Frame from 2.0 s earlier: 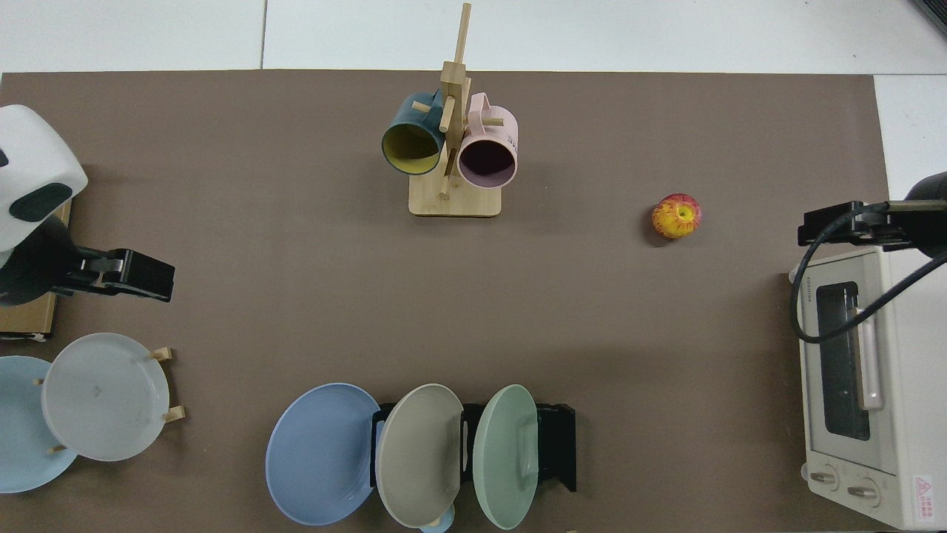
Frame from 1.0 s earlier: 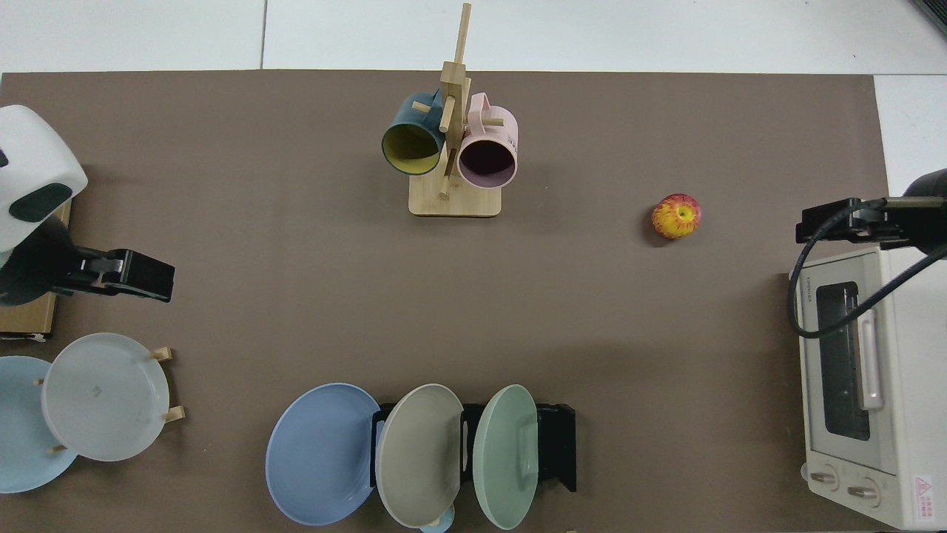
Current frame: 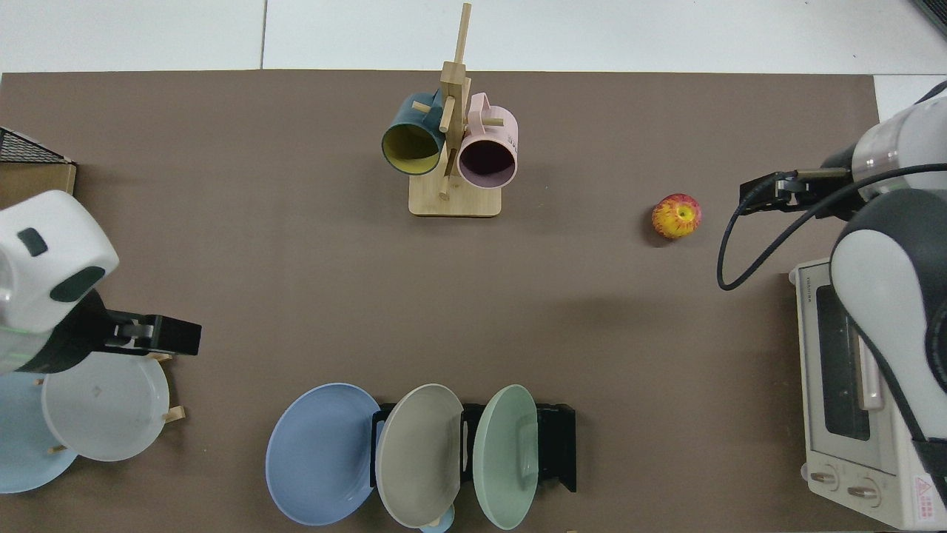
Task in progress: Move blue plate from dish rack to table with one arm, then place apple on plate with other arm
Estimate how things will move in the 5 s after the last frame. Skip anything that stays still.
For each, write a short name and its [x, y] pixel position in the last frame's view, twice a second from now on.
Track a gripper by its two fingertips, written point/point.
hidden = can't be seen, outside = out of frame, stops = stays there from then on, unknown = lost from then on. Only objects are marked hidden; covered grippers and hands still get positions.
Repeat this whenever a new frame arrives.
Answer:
blue plate: [324, 453] [324, 453] [324, 453] [324, 453] [328, 454] [331, 456] [323, 450] [314, 442] [289, 413] [278, 340] [311, 298]
red-yellow apple: [676, 216] [676, 216] [676, 216] [676, 216] [676, 216] [676, 216] [676, 216] [679, 214] [694, 209] [730, 212] [757, 239]
robot's left gripper: [195, 347]/[109, 343] [282, 408]/[211, 400] [315, 452]/[254, 443] [327, 463]/[267, 453] [333, 465]/[280, 458] [319, 463]/[294, 459] [296, 451]/[286, 450] [291, 448]/[280, 446] [258, 425]/[247, 424] [243, 338]/[233, 338] [292, 307]/[285, 308]
robot's right gripper: [814, 212]/[742, 209] [777, 197]/[712, 195] [738, 182]/[679, 181] [721, 194]/[666, 193] [706, 213]/[653, 212] [701, 220]/[650, 219] [694, 222]/[652, 221] [695, 219]/[653, 218] [713, 210]/[667, 209] [752, 218]/[698, 216] [784, 253]/[726, 252]

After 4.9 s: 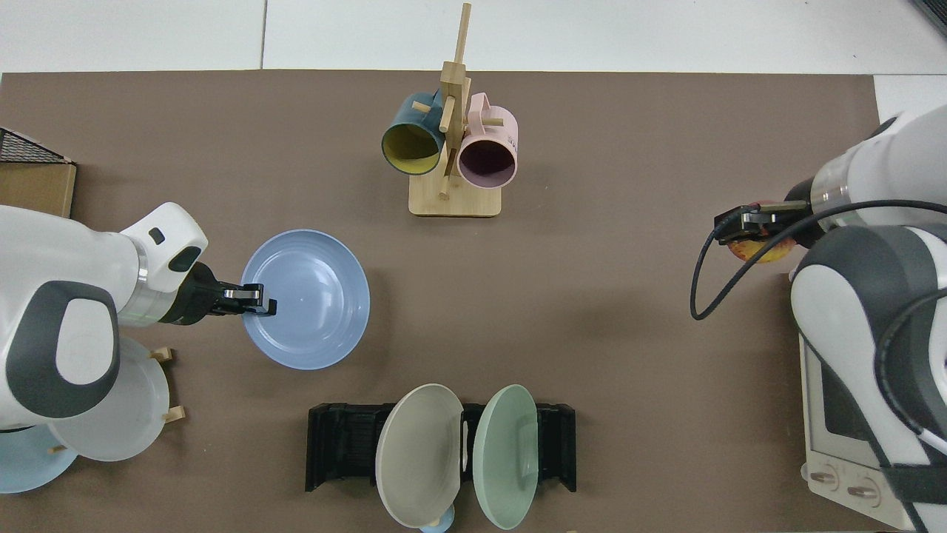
blue plate: [305, 299] [342, 291] [380, 290] [419, 292] [455, 298] stops
red-yellow apple: [761, 232] [739, 270] [696, 295] [636, 307] [589, 312] [542, 319] hidden hidden hidden hidden [462, 309]
robot's left gripper: [278, 308]/[271, 309] [323, 301]/[317, 303] [358, 301]/[353, 302] [394, 303]/[389, 304] [419, 310]/[406, 311] [418, 309]/[399, 311] [361, 300]/[336, 301] [230, 287]/[191, 284] [179, 264]/[95, 256] [164, 290]/[75, 279] [171, 288]/[85, 279]
robot's right gripper: [783, 244]/[725, 242] [764, 292]/[709, 291] [715, 302]/[660, 296] [654, 317]/[600, 306] [613, 321]/[561, 309] [568, 329]/[516, 314] [520, 330]/[472, 313] [486, 318]/[443, 302] [486, 318]/[445, 303] [488, 316]/[437, 298] [578, 270]/[516, 261]

